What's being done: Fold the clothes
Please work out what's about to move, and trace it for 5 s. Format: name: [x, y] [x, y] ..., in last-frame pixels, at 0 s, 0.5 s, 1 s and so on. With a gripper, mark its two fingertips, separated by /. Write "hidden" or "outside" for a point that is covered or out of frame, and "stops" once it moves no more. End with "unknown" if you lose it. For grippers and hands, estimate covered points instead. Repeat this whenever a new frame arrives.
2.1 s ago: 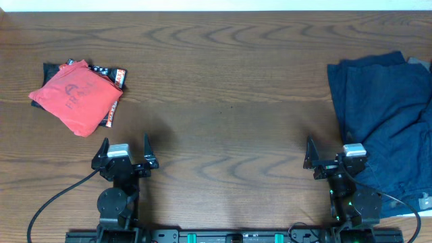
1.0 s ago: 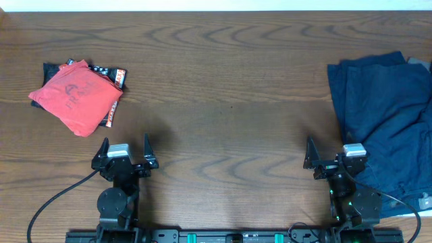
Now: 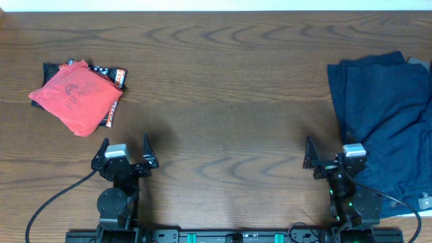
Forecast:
navy blue shorts: [390, 134] [390, 134] [390, 134] [390, 134] [390, 134] [390, 134] [390, 134] [390, 134] [389, 130] [361, 118] [315, 103]
robot's left gripper: [109, 139]/[145, 135] [107, 142]/[145, 137] [118, 138]/[154, 136] [124, 139]/[159, 137] [124, 138]/[159, 137] [124, 138]/[159, 136] [124, 138]/[159, 136] [124, 138]/[159, 136] [124, 137]/[159, 136] [124, 136]/[159, 134] [124, 133]/[159, 131]
robot's right gripper: [308, 137]/[345, 133] [318, 133]/[357, 132] [318, 113]/[356, 114] [355, 130]/[379, 139] [345, 126]/[370, 137] [344, 127]/[366, 136] [348, 129]/[366, 136] [356, 135]/[357, 135] [359, 124]/[359, 124] [327, 75]/[327, 75] [251, 79]/[282, 71]

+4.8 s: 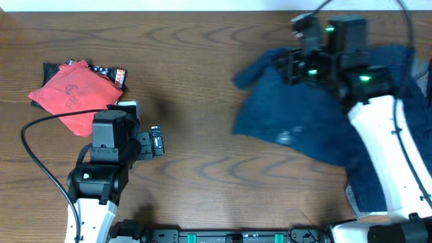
navy blue shorts: [324, 106] [302, 98] [297, 97] [297, 97] [297, 96] [297, 95] [297, 95] [286, 94] [229, 86] [220, 86] [220, 86]
robot's left gripper: [124, 133]/[159, 132] [138, 122]/[170, 119] [186, 130]/[213, 123] [228, 142]/[235, 139] [209, 115]/[209, 114] [165, 94]/[181, 85] [213, 125]/[231, 120] [229, 124]/[230, 124] [144, 66]/[161, 52] [169, 153]/[196, 136] [193, 171]/[213, 146]
robot's right gripper: [271, 61]/[278, 59] [298, 90]/[334, 94] [340, 104]/[377, 117] [343, 105]/[379, 119] stops

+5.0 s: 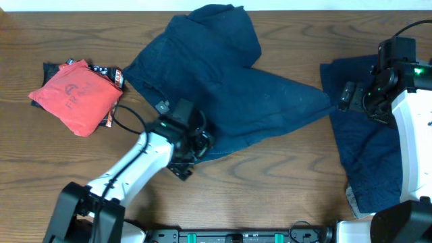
navy blue shorts: [220, 86] [216, 95] [212, 103] [210, 109] [209, 109] [209, 102] [221, 109] [234, 117] [222, 117] [205, 115] [200, 116]
robot's left gripper: [193, 171]/[213, 146] [199, 163]/[204, 153] [176, 179]/[177, 178] [162, 169]/[163, 168] [161, 172]/[161, 171] [163, 169]/[164, 169] [162, 156]/[163, 155] [158, 149]/[159, 148] [144, 132]/[144, 131] [123, 125]/[124, 123] [107, 145]/[126, 121]
robot's right gripper: [344, 106]/[381, 120] [343, 106]/[380, 120] [322, 121]/[355, 134] [286, 164]/[312, 180] [288, 163]/[301, 174] [303, 152]/[303, 152] [344, 121]/[344, 121] [354, 91]/[354, 91] [300, 62]/[300, 62] [269, 57]/[276, 56] [273, 89]/[288, 89]

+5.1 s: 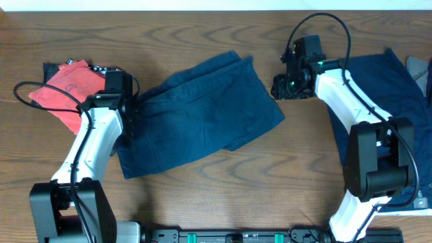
navy blue shorts: [199, 117] [199, 117] [196, 117] [241, 113] [241, 113] [242, 114] [242, 118] [227, 125] [213, 124] [215, 122] [224, 119]
robot's left gripper: [107, 146]/[127, 121] [107, 152]/[129, 127] [107, 158]/[129, 134] [133, 139]/[157, 119] [151, 132]/[177, 119] [162, 141]/[183, 130] [171, 150]/[172, 149] [157, 133]/[158, 132] [160, 124]/[161, 124] [167, 114]/[167, 114] [185, 106]/[186, 106]
robot's right gripper: [272, 93]/[287, 93] [254, 99]/[272, 97] [251, 104]/[251, 104] [294, 108]/[309, 109] [287, 88]/[319, 91] [283, 92]/[314, 93] [278, 96]/[288, 96] [232, 138]/[235, 137] [189, 151]/[192, 149] [241, 112]/[250, 110] [261, 121]/[266, 120]

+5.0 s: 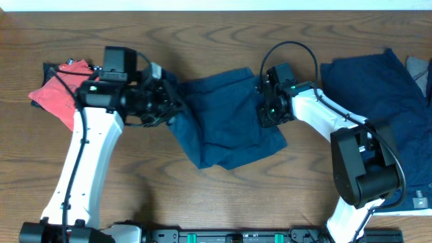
navy blue shorts: [224, 119] [238, 119] [239, 119] [238, 119] [239, 119] [232, 132] [232, 132] [233, 132] [215, 118] [185, 94] [149, 82]
robot's left gripper: [185, 106]/[186, 106] [235, 103]/[237, 102] [236, 96]/[255, 91] [197, 72]/[217, 66] [192, 102]/[211, 97] [185, 153]/[202, 149] [174, 118]/[203, 110] [184, 121]/[209, 115] [220, 126]/[230, 126] [208, 111]/[209, 111] [80, 67]/[82, 66]
robot's right gripper: [261, 121]/[266, 120] [259, 122]/[265, 121] [277, 117]/[289, 117] [267, 108]/[279, 107] [254, 151]/[266, 150] [266, 114]/[280, 113] [269, 117]/[286, 115] [269, 119]/[287, 116] [268, 119]/[285, 116] [276, 121]/[296, 118] [290, 101]/[313, 100]

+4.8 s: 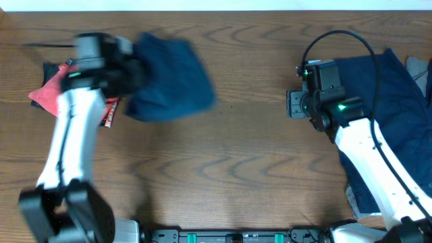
navy blue shorts: [167, 79] [121, 86] [83, 93] stops
robot's left gripper: [140, 76]/[140, 76] [47, 87]/[50, 84] [44, 120]/[63, 93] [75, 96]/[97, 72] [136, 134]/[169, 126] [115, 147]/[153, 141] [113, 174]/[150, 170] stops
robot's right gripper: [290, 99]/[312, 97] [290, 103]/[313, 101] [289, 104]/[314, 102] [281, 106]/[310, 103] [297, 126]/[329, 130] [318, 125]/[356, 126] [327, 155]/[368, 156] [324, 167]/[365, 169] [327, 155]/[370, 152] [316, 134]/[357, 128] [310, 138]/[348, 132]

